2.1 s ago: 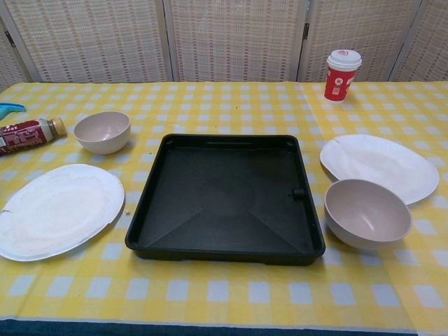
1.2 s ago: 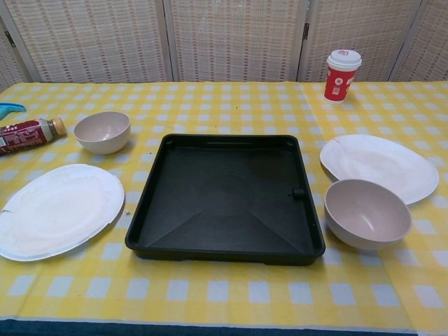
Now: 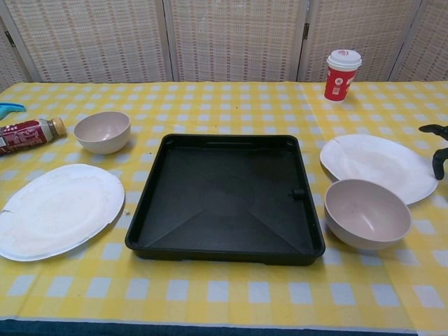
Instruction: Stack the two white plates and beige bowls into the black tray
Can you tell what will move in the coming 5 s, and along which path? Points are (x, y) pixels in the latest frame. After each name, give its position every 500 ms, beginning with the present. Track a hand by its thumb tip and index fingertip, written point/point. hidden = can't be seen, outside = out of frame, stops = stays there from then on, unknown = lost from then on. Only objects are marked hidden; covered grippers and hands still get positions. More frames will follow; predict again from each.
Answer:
white paper plate: (379, 169) (378, 168) (375, 165) (356, 148) (305, 124) (242, 157) (230, 179) (230, 193) (237, 205) stops
right robot hand: (447, 193)/(440, 178) (428, 193)/(421, 182) (413, 188)/(411, 181) (395, 164)/(395, 158) (353, 139)/(353, 132) (286, 164)/(283, 158) (275, 187)/(255, 160) (283, 203)/(233, 135) (295, 200)/(255, 132) (327, 173)/(293, 93) outside

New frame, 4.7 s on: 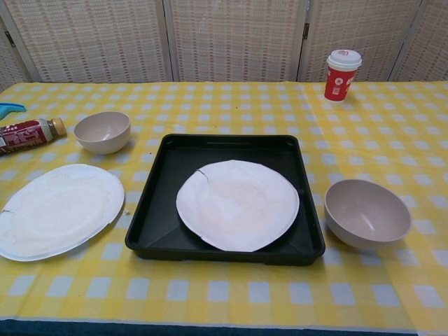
white paper plate: (58, 211) (58, 211) (58, 211) (58, 211) (58, 211) (59, 210) (63, 206) (65, 200) (60, 189) (70, 171) (123, 163)
left robot hand: outside outside (1, 252)/(18, 211) (17, 268)/(20, 242) (27, 267)/(28, 245) (33, 261)/(36, 239) (36, 252)/(40, 231) (36, 238)/(40, 226) (30, 216)/(32, 210) (34, 200)/(36, 192) (88, 192)/(91, 183)

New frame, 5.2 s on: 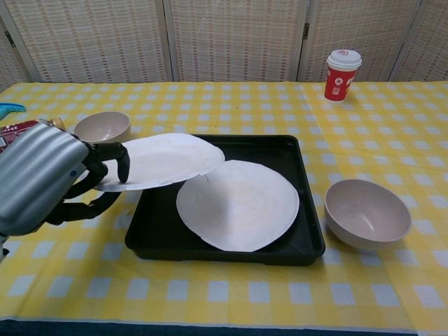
white paper plate: (153, 162) (201, 178) (233, 183) (234, 182) (230, 191) stops
beige bowl: (103, 132) (103, 132) (103, 132) (103, 132) (103, 132) (103, 132) (103, 132) (103, 132) (103, 132) (103, 132) (120, 120)
left robot hand: (120, 189)/(123, 181) (167, 203)/(172, 195) (202, 207)/(205, 199) (208, 220)/(230, 178) (189, 223)/(215, 154) (114, 173)/(128, 148) (92, 146)/(100, 137) (103, 140)/(109, 132) (102, 149)/(106, 130) (96, 149)/(94, 139) (109, 141)/(109, 134)

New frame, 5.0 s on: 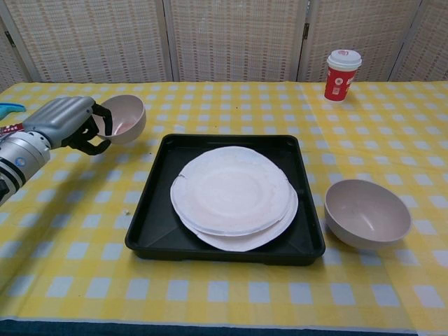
beige bowl: (120, 120) (159, 126) (207, 159) (221, 176) stops
beige bowl: (367, 213) (367, 213) (367, 213) (367, 213) (367, 213) (367, 213) (367, 213) (367, 213) (364, 211) (345, 176) (279, 143)
left robot hand: (109, 141)/(109, 134) (147, 153)/(146, 145) (187, 189)/(189, 181) (199, 197)/(210, 176) (133, 160)/(152, 101) (36, 123)/(49, 55) outside outside outside outside outside
right robot hand: outside outside outside outside outside outside (447, 217)/(427, 182) (419, 251)/(389, 221) (398, 236)/(394, 230) (374, 204)/(370, 195) (308, 170)/(304, 160)

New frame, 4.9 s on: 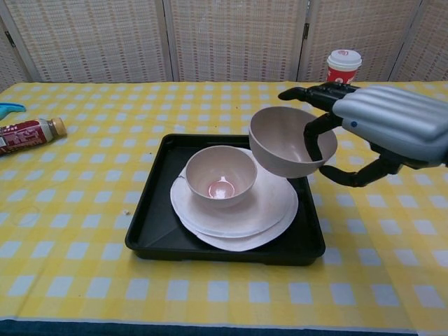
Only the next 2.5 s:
beige bowl: (292, 141) (228, 150) (223, 164) (221, 170) stops
right robot hand: (321, 169)/(317, 160) (254, 173)/(250, 164) (254, 181)/(235, 166) (300, 176)/(265, 131) (438, 152)/(410, 64) outside

